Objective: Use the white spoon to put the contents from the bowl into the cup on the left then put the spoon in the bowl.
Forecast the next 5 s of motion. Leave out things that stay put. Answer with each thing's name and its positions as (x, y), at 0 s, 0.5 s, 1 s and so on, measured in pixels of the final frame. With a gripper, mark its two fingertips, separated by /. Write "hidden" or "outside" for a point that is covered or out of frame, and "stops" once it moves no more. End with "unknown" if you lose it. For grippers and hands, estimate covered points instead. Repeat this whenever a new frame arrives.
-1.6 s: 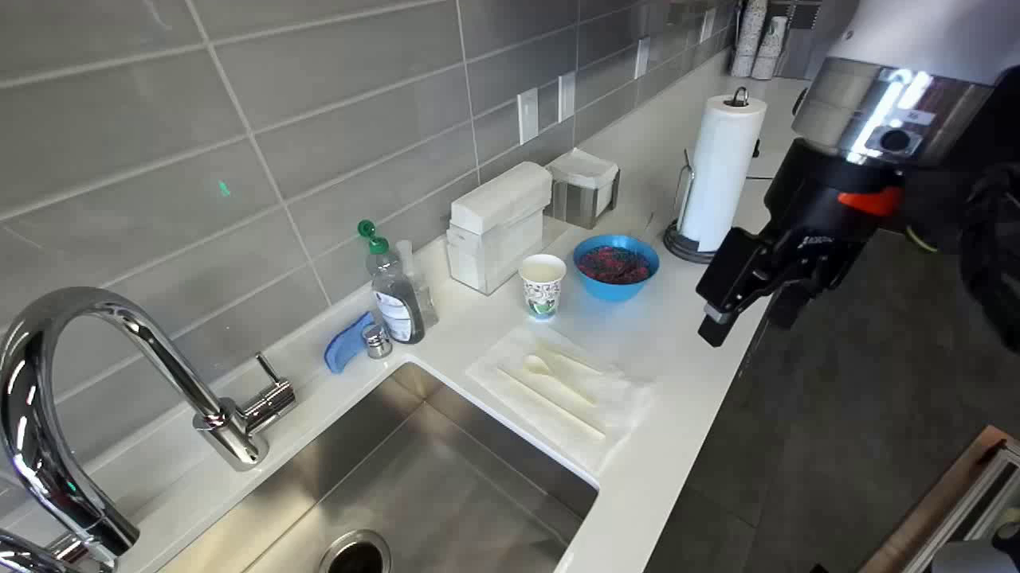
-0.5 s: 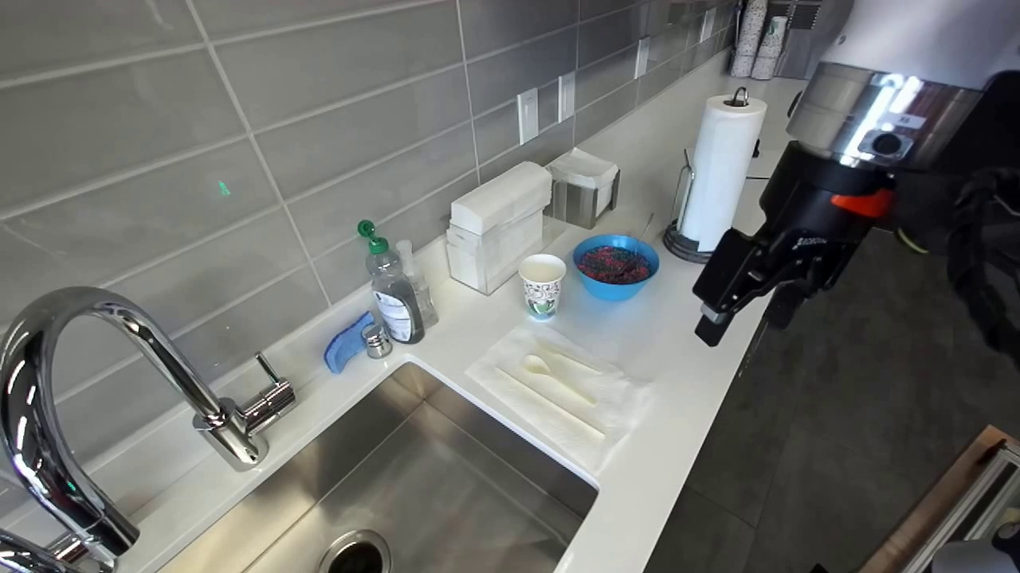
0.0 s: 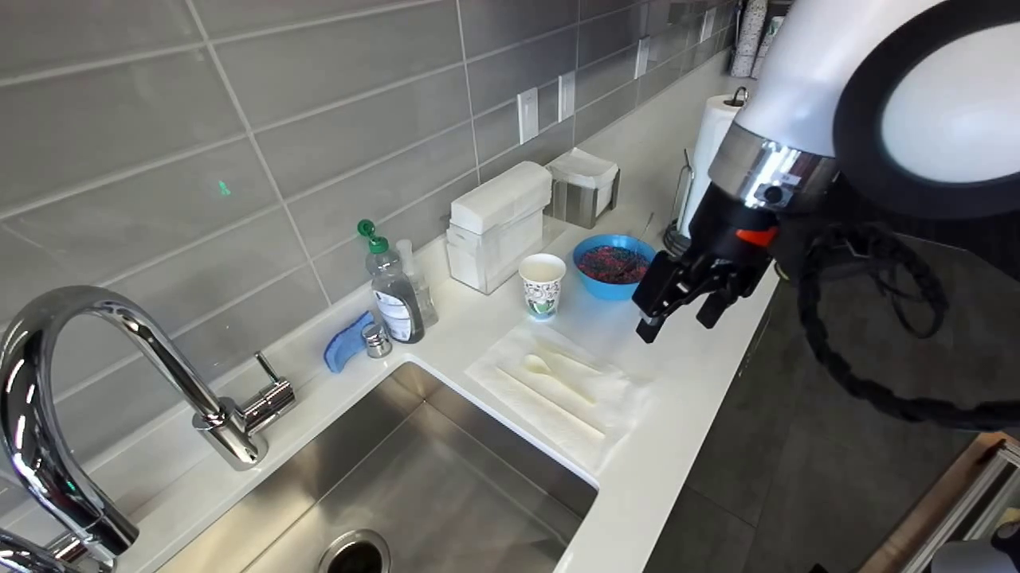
gripper: (701, 322)/(647, 336) (657, 341)/(610, 359) (627, 353)/(587, 378) (602, 355)/(564, 382) (602, 345)/(565, 374) (590, 337)/(556, 369) (571, 348)/(537, 377) (561, 359)/(539, 378) (562, 363)/(542, 380) (561, 370)/(548, 382) (556, 374)/(551, 379)

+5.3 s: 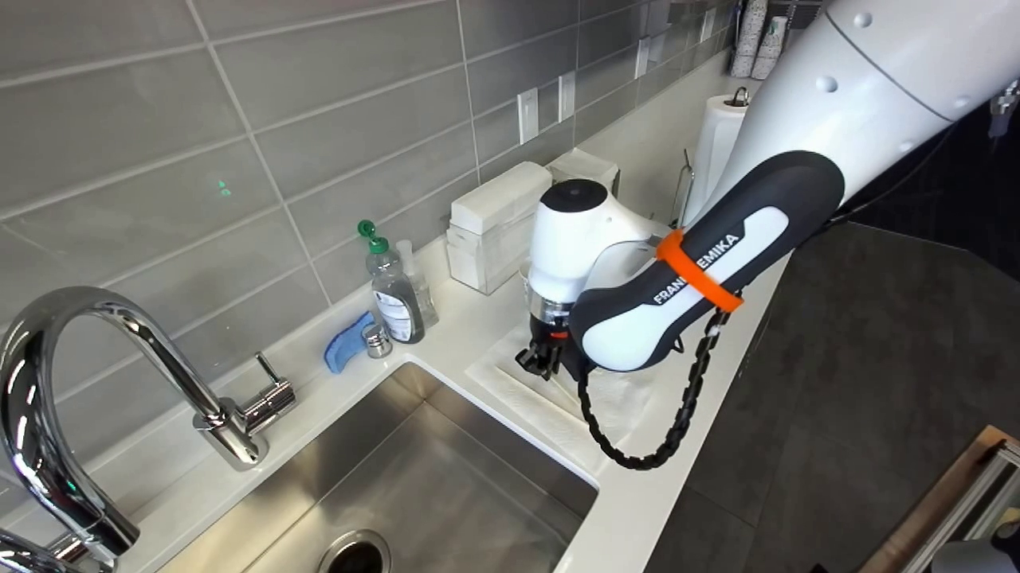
white plastic spoon: (553, 377) (590, 367) (639, 350) (649, 340) (678, 289) (664, 273) (652, 260) (646, 259) (647, 254) stops
gripper: (551, 370)/(545, 374) (592, 364)/(584, 368) (643, 343)/(635, 346) (652, 332)/(644, 335) (684, 276)/(677, 280) (668, 264)/(662, 268) (651, 250)/(647, 255) stops

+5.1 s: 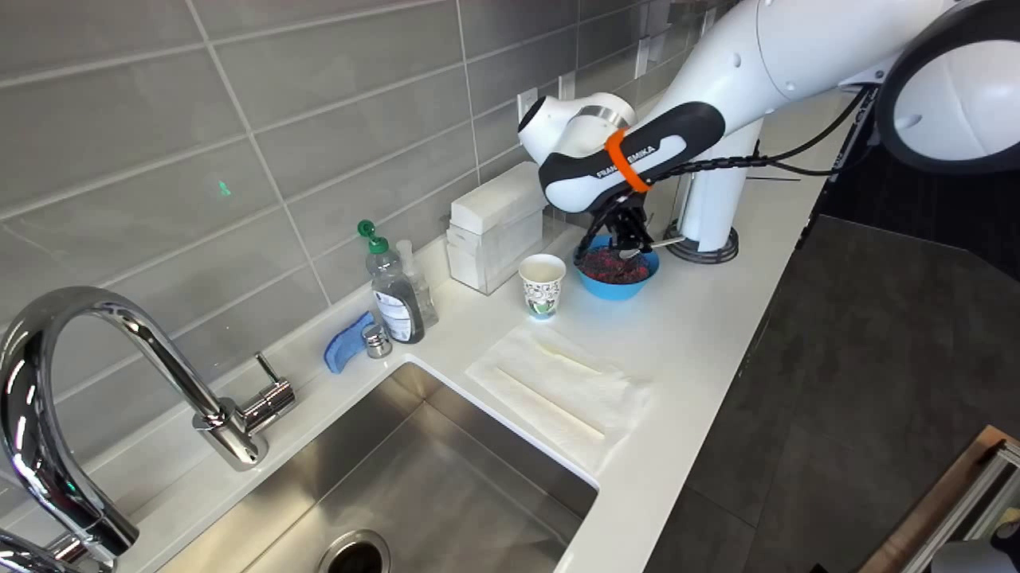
white plastic spoon: (650, 247) (639, 248) (635, 246) (634, 246) (627, 250) (620, 253) (615, 253) (609, 249) (605, 246) stops
blue bowl: (615, 267) (615, 267) (615, 267) (615, 267) (614, 267) (613, 266) (609, 263) (602, 259) stops
gripper: (649, 242)/(648, 248) (636, 245)/(635, 250) (631, 241)/(630, 246) (632, 240)/(632, 245) (630, 250)/(630, 254) (618, 251)/(617, 256) (614, 250)/(613, 255) (608, 247)/(607, 252) (604, 243)/(603, 248) stops

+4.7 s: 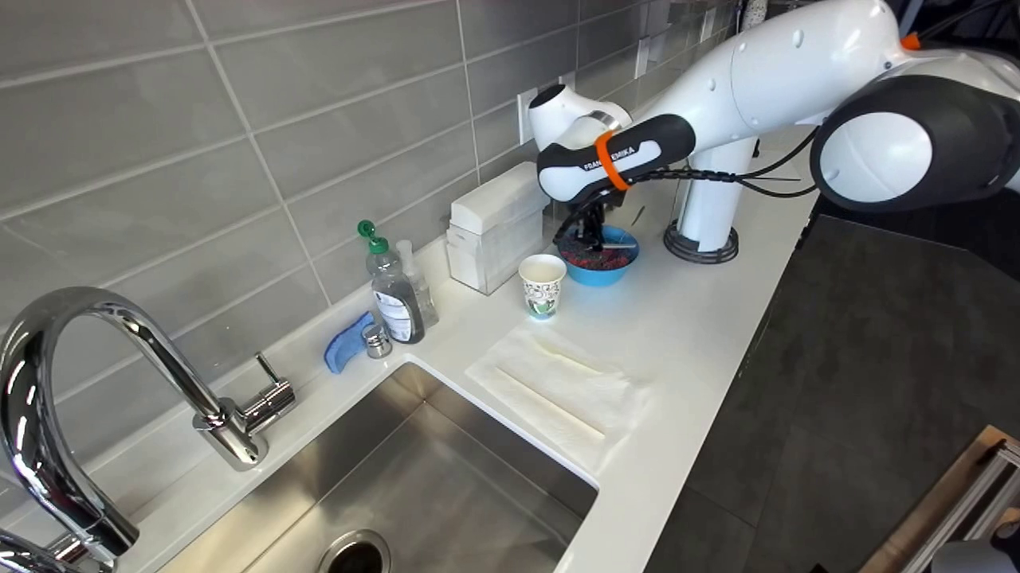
white plastic spoon: (601, 247) (602, 244) (605, 244) (606, 244) (594, 244) (583, 245) (572, 246) (571, 256) (576, 259) stops
gripper: (601, 243)/(599, 247) (602, 240)/(601, 245) (611, 242)/(609, 246) (606, 239)/(605, 244) (596, 230)/(594, 234) (578, 232)/(576, 236) (570, 245)/(568, 250) (569, 254)/(568, 259) (574, 257)/(573, 262) stops

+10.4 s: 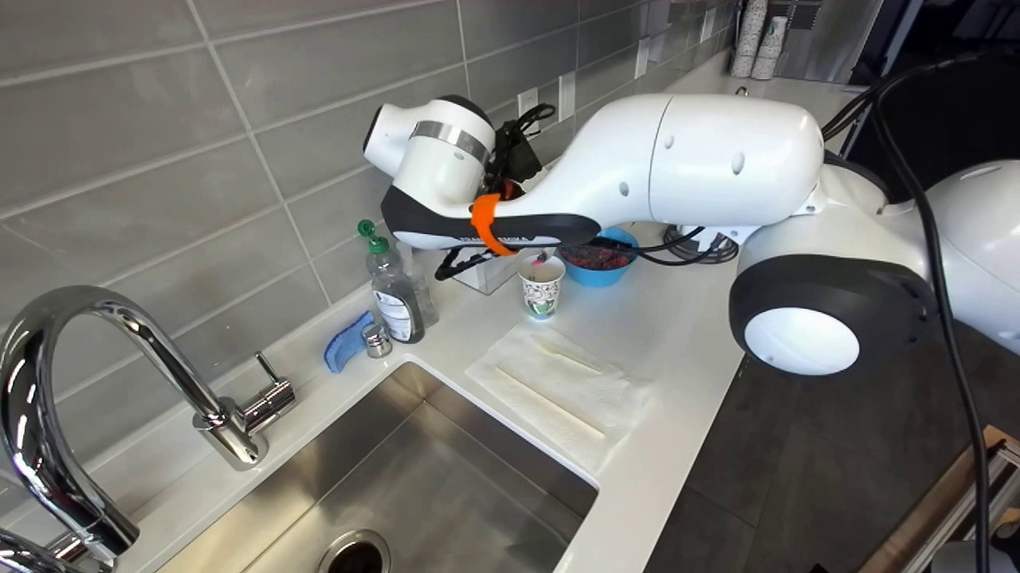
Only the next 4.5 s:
gripper: (563, 232)/(565, 236) (559, 224)/(562, 228) (555, 224)/(558, 228) (555, 220)/(558, 224) (560, 219)/(563, 223) (560, 223)/(564, 227) (558, 227)/(562, 231) (561, 223)/(565, 227) (564, 218)/(568, 222) (570, 206)/(574, 210)

